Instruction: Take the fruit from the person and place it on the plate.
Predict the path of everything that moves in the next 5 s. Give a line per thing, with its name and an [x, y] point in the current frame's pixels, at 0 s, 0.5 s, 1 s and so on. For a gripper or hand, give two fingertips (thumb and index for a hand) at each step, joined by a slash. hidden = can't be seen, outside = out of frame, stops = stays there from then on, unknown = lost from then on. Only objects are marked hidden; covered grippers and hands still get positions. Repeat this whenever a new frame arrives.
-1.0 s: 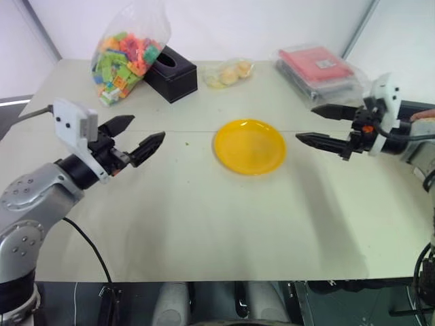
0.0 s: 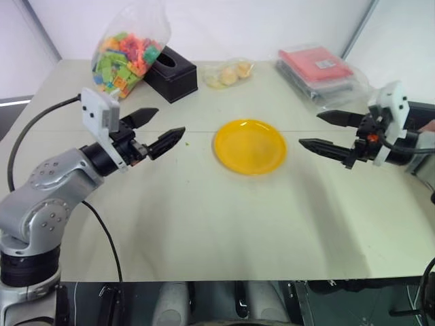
yellow pear: hidden hidden [173, 19] [161, 28] [165, 31] [165, 29] [165, 30] [193, 59] [228, 95] [253, 121] [275, 134]
left gripper: [159, 109]/[186, 127] [162, 107]/[188, 125] [163, 95]/[189, 109] [161, 64]/[188, 65] [157, 60]/[185, 62] [152, 44]/[187, 43] [151, 43]/[179, 39] [182, 70]/[203, 69] [221, 102]/[233, 105] [244, 123]/[256, 131] [243, 121]/[260, 133]
right gripper: [316, 115]/[298, 141] [317, 113]/[299, 138] [316, 107]/[296, 132] [304, 86]/[281, 112] [290, 92]/[271, 120] [290, 95]/[270, 122] [290, 100]/[269, 126] [298, 110]/[277, 136] [309, 124]/[285, 149] [316, 128]/[290, 153] [314, 126]/[287, 151]
human hand: outside outside [167, 11]/[151, 6] [157, 25]/[138, 16] [162, 29]/[141, 18] [162, 29]/[141, 16] [164, 32]/[141, 17] outside outside outside outside

